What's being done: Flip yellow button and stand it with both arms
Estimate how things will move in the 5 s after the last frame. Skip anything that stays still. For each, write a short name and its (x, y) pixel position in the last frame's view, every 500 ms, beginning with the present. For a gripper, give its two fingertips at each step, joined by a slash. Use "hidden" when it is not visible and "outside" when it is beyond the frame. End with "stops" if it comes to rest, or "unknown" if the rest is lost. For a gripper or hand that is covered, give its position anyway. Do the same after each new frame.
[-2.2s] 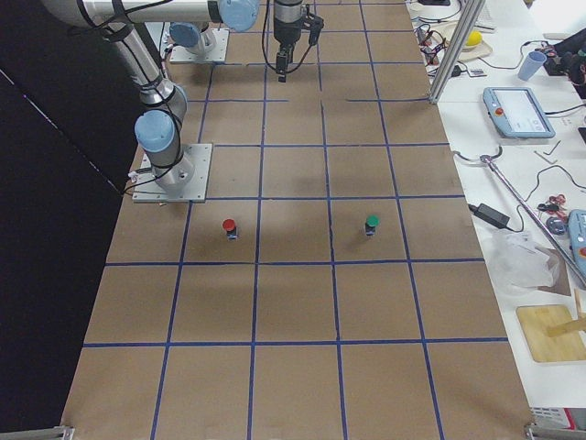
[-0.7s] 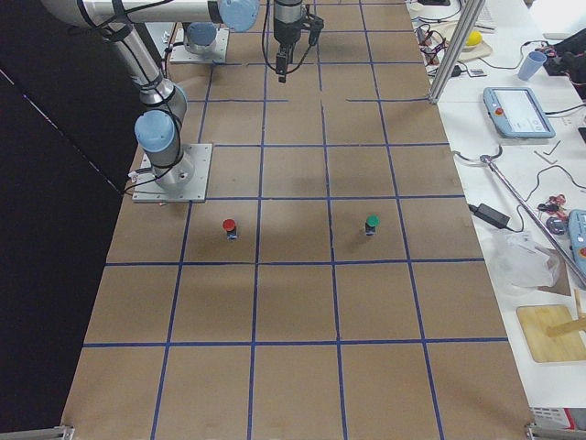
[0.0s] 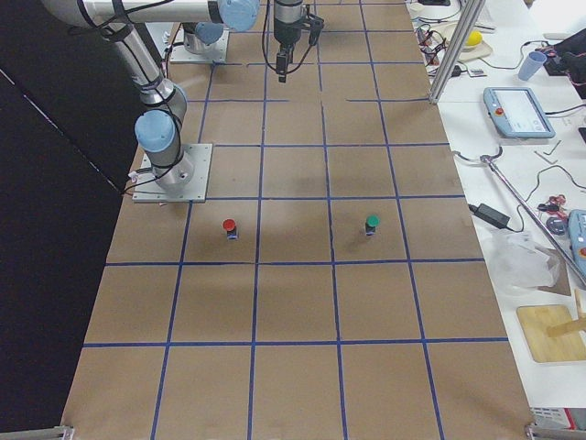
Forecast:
robot's left gripper: outside outside (313, 2)/(298, 6) (309, 7)/(294, 11) (310, 8)/(296, 13) (309, 9)/(298, 13) (308, 9)/(301, 12) (313, 2)/(306, 4) outside outside outside
robot's right gripper: (289, 64)/(283, 82) (289, 65)/(282, 82) (287, 68)/(280, 85) (287, 68)/(280, 86) (287, 68)/(280, 85) (287, 67)/(280, 85) (287, 68)/(280, 85) (288, 68)/(281, 86) (299, 57)/(284, 77) (318, 30)/(295, 48) outside/(298, 12)

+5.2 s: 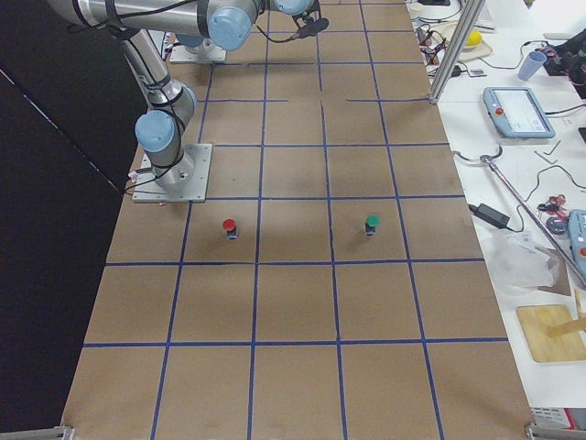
robot's left gripper: outside outside outside outside outside outside outside outside (313, 4)/outside (313, 4)/(313, 5) outside
robot's right gripper: outside/(297, 4) outside outside outside outside outside outside (342, 1)/(332, 6) (333, 49)/(325, 57) (315, 96)/(312, 106) (301, 134)/(303, 144)

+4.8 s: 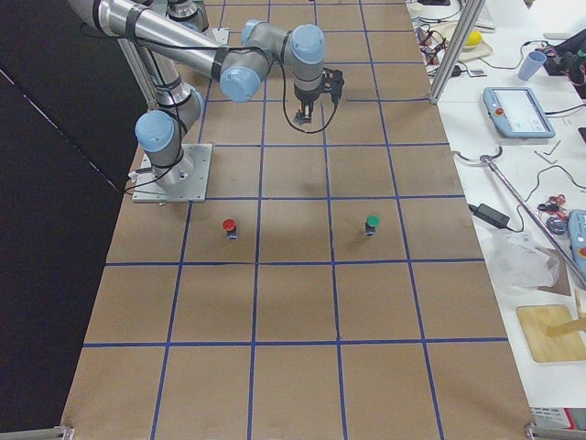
yellow push button: (300, 117) (296, 160) (298, 192) (300, 221) (303, 224) (307, 226) stops
robot's left gripper: outside/(314, 0) outside outside stops
robot's right gripper: (305, 116)/(305, 126) (298, 153)/(302, 161) (298, 190)/(307, 196) (298, 216)/(307, 221) (300, 218)/(310, 222) (299, 218)/(309, 222) (292, 216)/(315, 224) (297, 215)/(320, 226) (295, 188)/(314, 208) (298, 132)/(301, 156) (301, 98)/(294, 120)

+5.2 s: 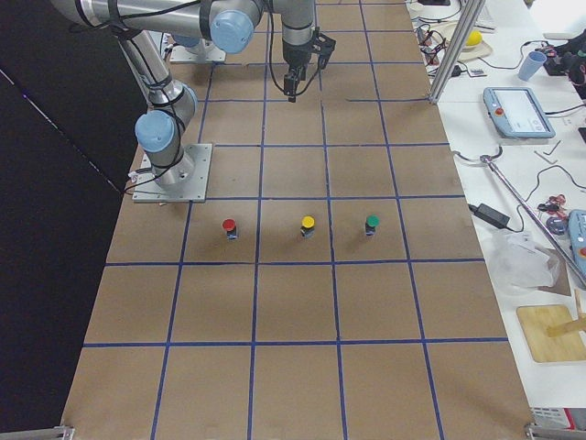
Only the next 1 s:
robot's right gripper: (302, 84)/(292, 104) (295, 65)/(286, 82) (291, 63)/(283, 80)

